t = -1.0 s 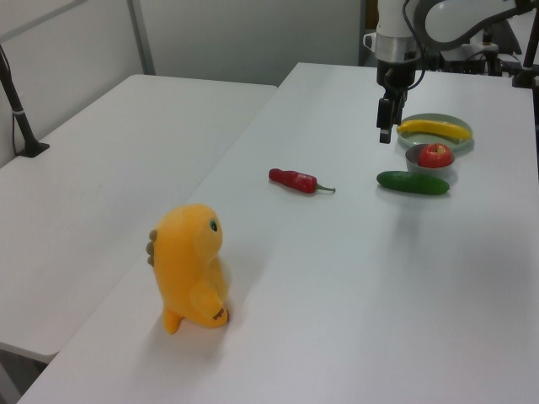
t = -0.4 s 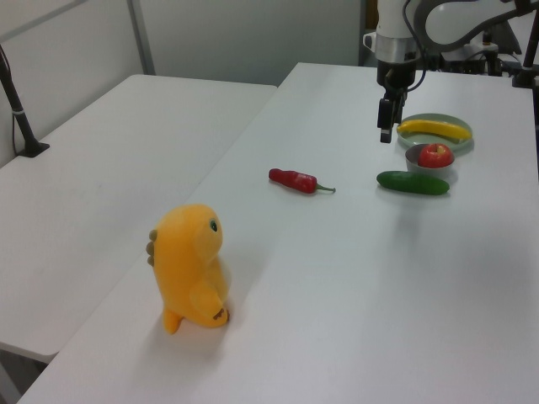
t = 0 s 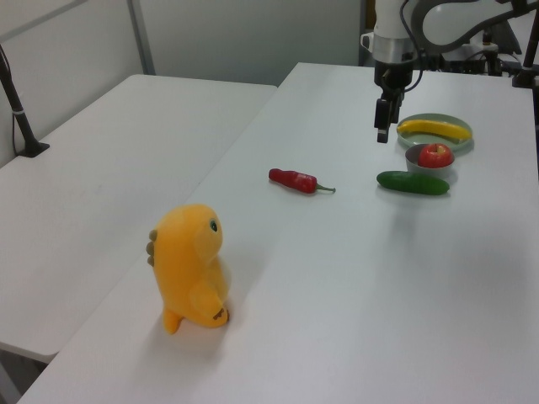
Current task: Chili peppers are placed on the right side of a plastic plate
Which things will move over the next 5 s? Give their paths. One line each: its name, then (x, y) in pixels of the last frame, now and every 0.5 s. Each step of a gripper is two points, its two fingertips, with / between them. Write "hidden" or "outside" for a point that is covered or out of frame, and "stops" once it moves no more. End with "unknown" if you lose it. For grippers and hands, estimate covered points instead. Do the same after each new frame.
red chili pepper: (297, 181) (297, 181) (297, 181) (297, 181) (300, 179) (300, 170) (311, 144) (344, 118) (386, 95) (422, 84) (439, 89)
gripper: (394, 124)/(384, 142) (372, 131)/(357, 148) (335, 145)/(313, 158) (322, 163)/(300, 179) (319, 174)/(299, 190) (313, 176)/(304, 185) (318, 141)/(308, 150) (352, 122)/(345, 131) (396, 94)/(393, 104) (440, 76)/(439, 85) (445, 88)/(445, 97)

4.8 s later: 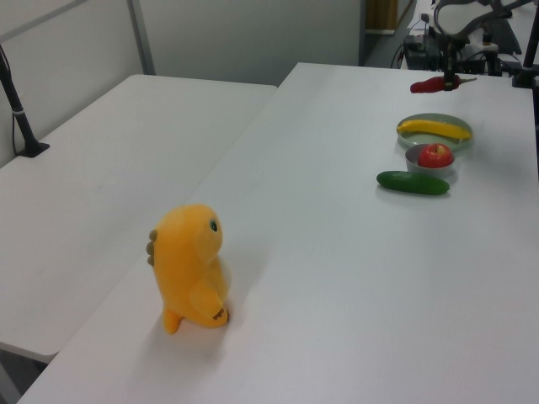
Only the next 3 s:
red chili pepper: (439, 84) (439, 98) (439, 108) stops
gripper: (449, 81)/(449, 90) (442, 95)/(442, 104) (443, 88)/(443, 106) (428, 83)/(422, 103) (396, 88)/(381, 103) (389, 91)/(374, 106) (391, 110)/(378, 126)

